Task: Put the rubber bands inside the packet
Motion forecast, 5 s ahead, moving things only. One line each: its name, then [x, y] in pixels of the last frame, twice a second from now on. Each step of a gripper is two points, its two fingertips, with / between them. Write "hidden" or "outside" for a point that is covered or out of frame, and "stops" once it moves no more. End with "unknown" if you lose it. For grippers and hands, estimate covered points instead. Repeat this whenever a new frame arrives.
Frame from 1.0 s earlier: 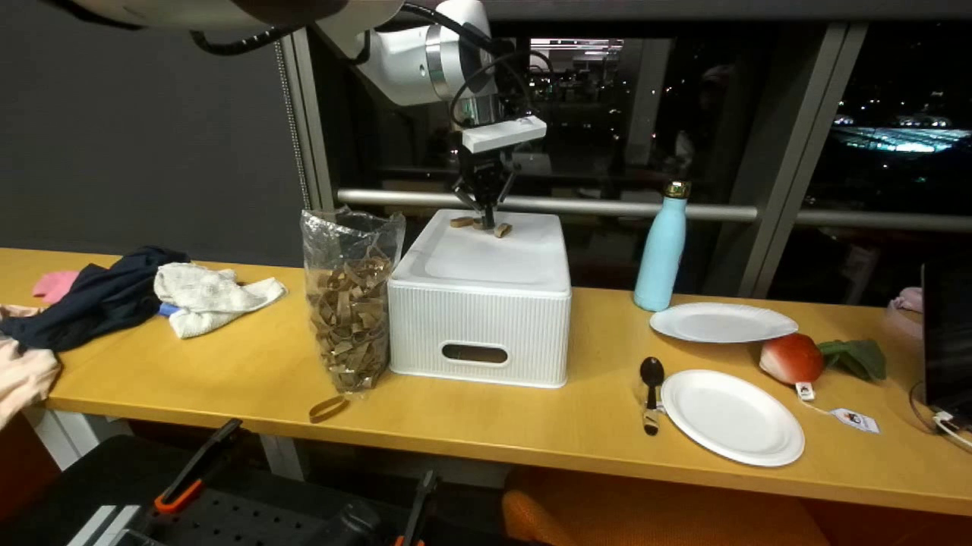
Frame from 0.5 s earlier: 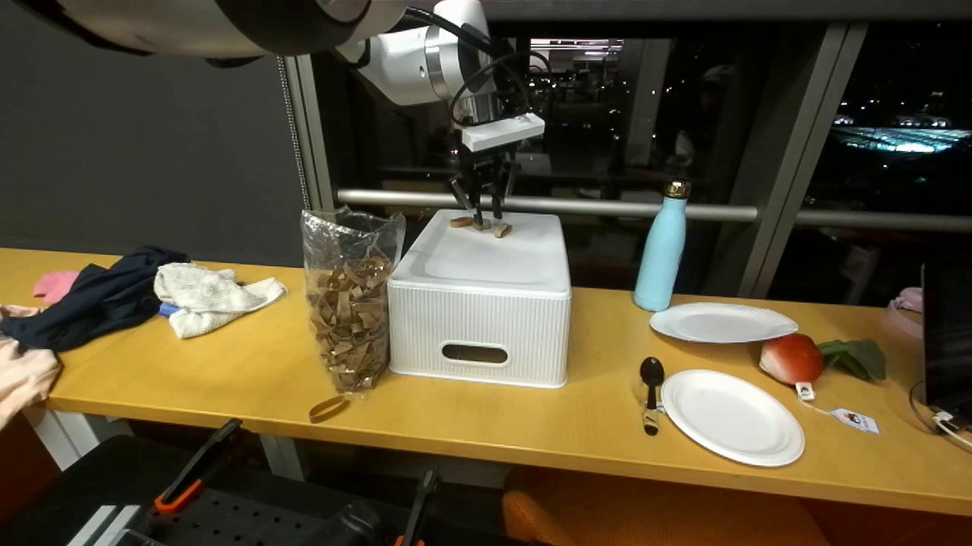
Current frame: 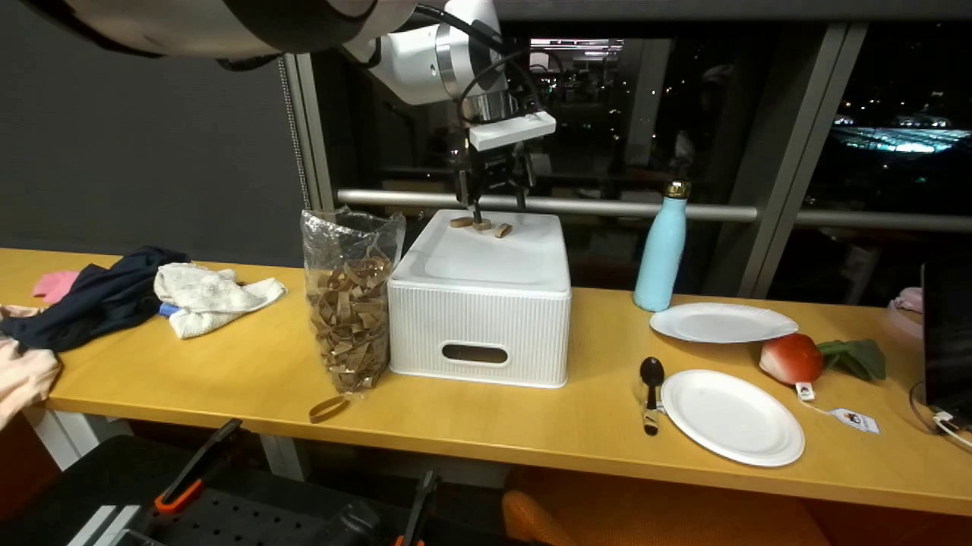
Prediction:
tan rubber band: [494, 229] [494, 229] [494, 229] [488, 226] [467, 219] [408, 189] [370, 177] [364, 190] [384, 223] [363, 236] [358, 258]
gripper: [519, 210]/[480, 222] [523, 216]/[482, 226] [516, 229]/[484, 237] [497, 231]/[487, 233] [467, 224]/[466, 224] [412, 185]/[411, 185] [324, 165]/[323, 165] [375, 194]/[375, 194] [378, 224]/[377, 224] [356, 225]/[354, 225] [367, 208]/[331, 210]

